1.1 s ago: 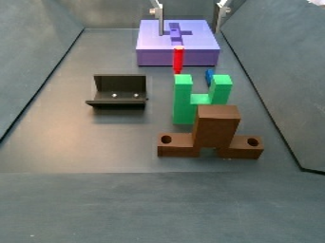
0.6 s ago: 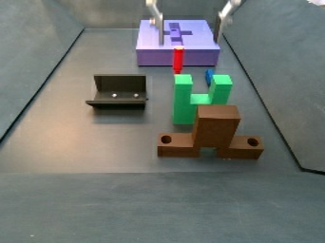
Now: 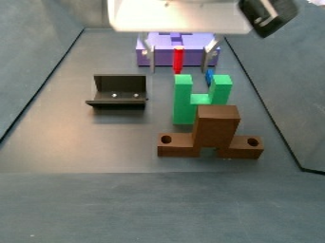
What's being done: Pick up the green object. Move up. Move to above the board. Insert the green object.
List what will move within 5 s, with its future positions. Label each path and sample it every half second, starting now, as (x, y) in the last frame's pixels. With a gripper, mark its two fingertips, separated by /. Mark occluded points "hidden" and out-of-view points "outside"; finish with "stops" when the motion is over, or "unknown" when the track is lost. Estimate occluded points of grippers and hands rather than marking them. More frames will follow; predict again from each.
green U-shaped block: (201, 100) (201, 100) (201, 100) (200, 101) (198, 101) (198, 99) (198, 91) (207, 47) (213, 1) hidden hidden
gripper: (152, 70)/(199, 71) (150, 78)/(195, 79) (151, 93)/(193, 94) (165, 98)/(184, 98) (168, 98)/(187, 98) (168, 97)/(187, 97) (165, 84)/(186, 84) (169, 31)/(194, 31) outside outside outside

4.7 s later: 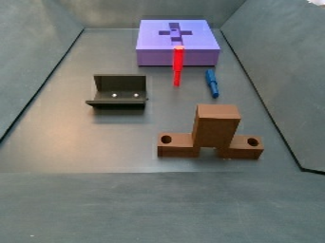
green U-shaped block: hidden hidden hidden hidden (184, 0) (180, 2) (180, 8) (179, 14) (178, 16) (177, 17) (176, 19)
gripper: outside outside outside outside outside outside (155, 2)/(168, 2) (158, 10)/(171, 10) (158, 12)/(171, 12) (158, 12)/(170, 12) (157, 16)/(169, 15)

